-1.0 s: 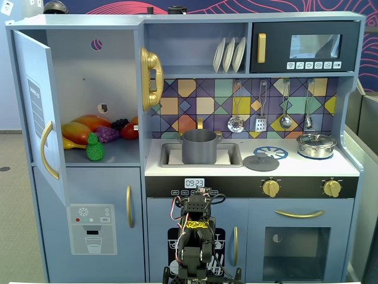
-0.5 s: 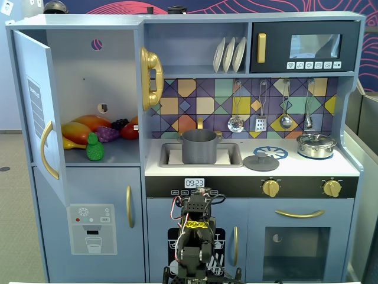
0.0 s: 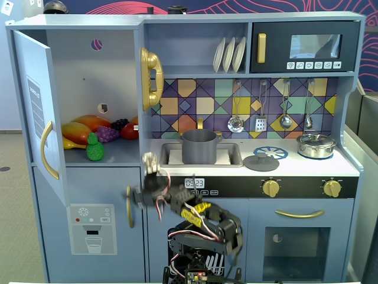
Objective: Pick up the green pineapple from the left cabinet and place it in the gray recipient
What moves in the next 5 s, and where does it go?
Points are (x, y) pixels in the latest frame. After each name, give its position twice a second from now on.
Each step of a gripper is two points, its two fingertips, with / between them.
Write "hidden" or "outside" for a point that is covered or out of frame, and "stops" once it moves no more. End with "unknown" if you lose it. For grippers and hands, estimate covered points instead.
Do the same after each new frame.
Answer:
green toy pineapple: (94, 148) (94, 148) (94, 148) (94, 148) (94, 148) (92, 133) hidden hidden hidden hidden hidden
black robot gripper: (121, 195)/(125, 193) (94, 160)/(97, 158) (90, 156)/(106, 150) (84, 154)/(104, 148) (78, 153)/(98, 147) (79, 135)/(96, 134) (122, 130)/(138, 130) (164, 125)/(180, 126) (190, 124)/(208, 125) (190, 128)/(213, 128) (188, 136)/(211, 136)

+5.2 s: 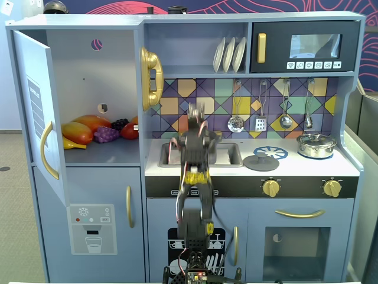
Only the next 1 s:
black robot gripper: (187, 140)/(211, 138) (191, 194)/(198, 194) (192, 206)/(196, 206)

